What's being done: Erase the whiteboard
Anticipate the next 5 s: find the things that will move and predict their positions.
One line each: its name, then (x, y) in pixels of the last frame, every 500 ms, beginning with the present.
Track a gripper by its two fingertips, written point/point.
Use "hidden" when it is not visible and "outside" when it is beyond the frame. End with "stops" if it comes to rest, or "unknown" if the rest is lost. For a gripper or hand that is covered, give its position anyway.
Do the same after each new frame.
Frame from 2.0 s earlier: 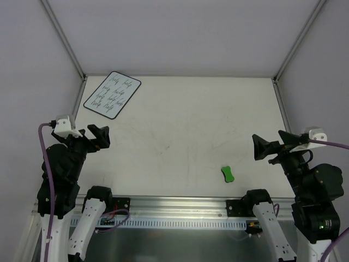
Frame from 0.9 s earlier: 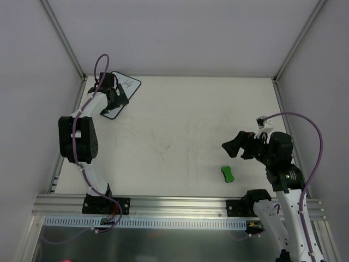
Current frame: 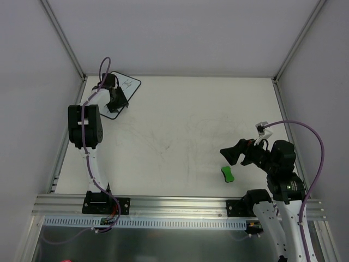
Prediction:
small black-framed whiteboard: (112, 95) (117, 110) (143, 138) (160, 151) (166, 156) (166, 156) (166, 156) (168, 158) stops
robot's left gripper: (120, 110)/(127, 106) (138, 120)/(140, 119) (176, 145)/(178, 145) (198, 158)/(205, 157) (161, 127)/(177, 123) (129, 145)/(139, 140) (134, 143)/(135, 142) (140, 140)/(140, 140) (140, 139)/(140, 139) (139, 142)/(140, 142) (139, 143)/(139, 142)
robot's right gripper: (221, 150)/(236, 146) (222, 150)/(237, 146) (223, 153)/(237, 148) (227, 153)/(243, 153) (228, 154)/(245, 158) (227, 154)/(243, 159) (226, 154)/(243, 158) (223, 161)/(241, 165) (220, 167)/(235, 168) (222, 167)/(232, 168) (222, 170)/(231, 171)

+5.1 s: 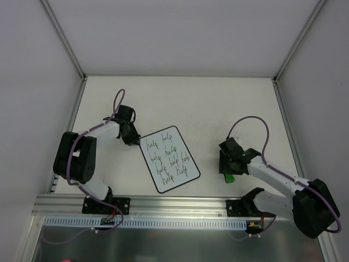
green bone-shaped eraser: (228, 175) (227, 175) (214, 163) (178, 147) (165, 142) (164, 143) (163, 142) (157, 142) (156, 144) (156, 144) (160, 142)
robot's left gripper: (139, 143)/(139, 142) (139, 142)/(139, 142) (139, 142)/(139, 142) (143, 142)/(143, 142) (146, 140)/(146, 140) (143, 144)/(144, 144) (144, 143)/(144, 143) stops
robot's right gripper: (222, 171)/(231, 172) (224, 172)/(230, 173) (213, 160)/(215, 160) (173, 143)/(176, 143) (161, 140)/(164, 139) (163, 141)/(166, 140) (161, 139)/(164, 139) (155, 140)/(157, 140) (156, 141)/(159, 141) stops

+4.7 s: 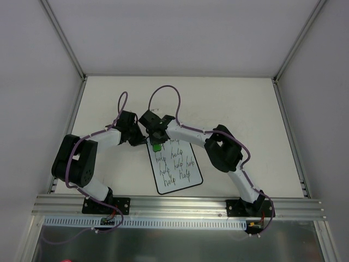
green bone-shaped eraser: (156, 145) (162, 141) (162, 139) (157, 140) (162, 141) (160, 144) (157, 145) (163, 143) (168, 142) (169, 144) (172, 139)
robot's right gripper: (155, 143)/(158, 142) (161, 139)/(163, 139) (165, 138)/(167, 138) (155, 139)/(157, 139) (162, 141)/(165, 141) (163, 141)/(166, 140) (154, 144)/(157, 143) (167, 139)/(170, 138) (167, 141)/(170, 140) (167, 142)/(170, 141) (169, 138)/(172, 137)

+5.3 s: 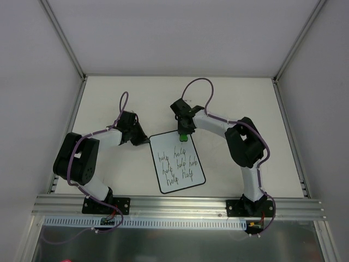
green bone-shaped eraser: (183, 135) (174, 139) (179, 139) (183, 140) (172, 147) (177, 147) (181, 148) (178, 150) (186, 147) (187, 147) (183, 150)
robot's right gripper: (183, 133)/(185, 133) (173, 137)/(176, 137) (183, 137)/(185, 137) (183, 138)/(185, 137) (167, 147)/(169, 147) (174, 146)/(176, 146) (182, 144)/(185, 144) (173, 150)/(176, 149) (188, 144)/(191, 144) (188, 144)/(190, 144) (183, 149)/(185, 148)

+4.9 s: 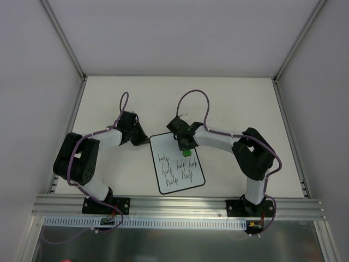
green bone-shaped eraser: (185, 150) (173, 153) (172, 153) (171, 152) (169, 152) (164, 157) (166, 153) (164, 156) (166, 163) (170, 161) (181, 151)
robot's left gripper: (149, 141)/(149, 141) (149, 141)/(149, 141) (149, 141)/(149, 141) (149, 141)/(149, 141) (150, 141)/(150, 141) (150, 141)/(150, 141) (150, 141)/(150, 141) (150, 141)/(150, 141) (150, 141)/(150, 141) (149, 142)/(149, 142) (147, 154)/(153, 152)
robot's right gripper: (185, 148)/(187, 147) (172, 151)/(174, 150) (172, 151)/(174, 150) (174, 149)/(177, 148) (167, 151)/(169, 149) (160, 158)/(161, 156) (164, 152)/(165, 150) (162, 155)/(163, 153) (163, 163)/(164, 161) (166, 163)/(167, 161) (178, 148)/(180, 146)

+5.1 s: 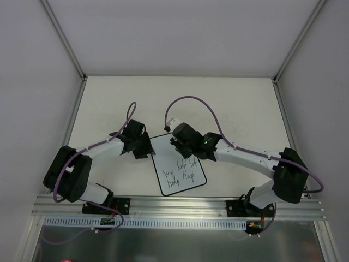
small black-framed whiteboard: (178, 163) (182, 161) (181, 148) (181, 143) stops
green bone-shaped eraser: (182, 150) (188, 152) (192, 151) (188, 149) (171, 148) (166, 152) (178, 147) (166, 147) (172, 146) (179, 144) (179, 141)
robot's left gripper: (149, 156)/(155, 153) (157, 157)/(157, 157) (161, 143)/(161, 143) (156, 140)/(156, 140) stops
robot's right gripper: (181, 150)/(183, 148) (188, 152)/(190, 150) (191, 151)/(194, 149) (189, 147)/(191, 146) (167, 145)/(169, 144) (165, 149)/(168, 148) (178, 144)/(180, 143) (165, 145)/(167, 144) (175, 142)/(178, 141) (176, 141)/(178, 140) (180, 137)/(182, 137)

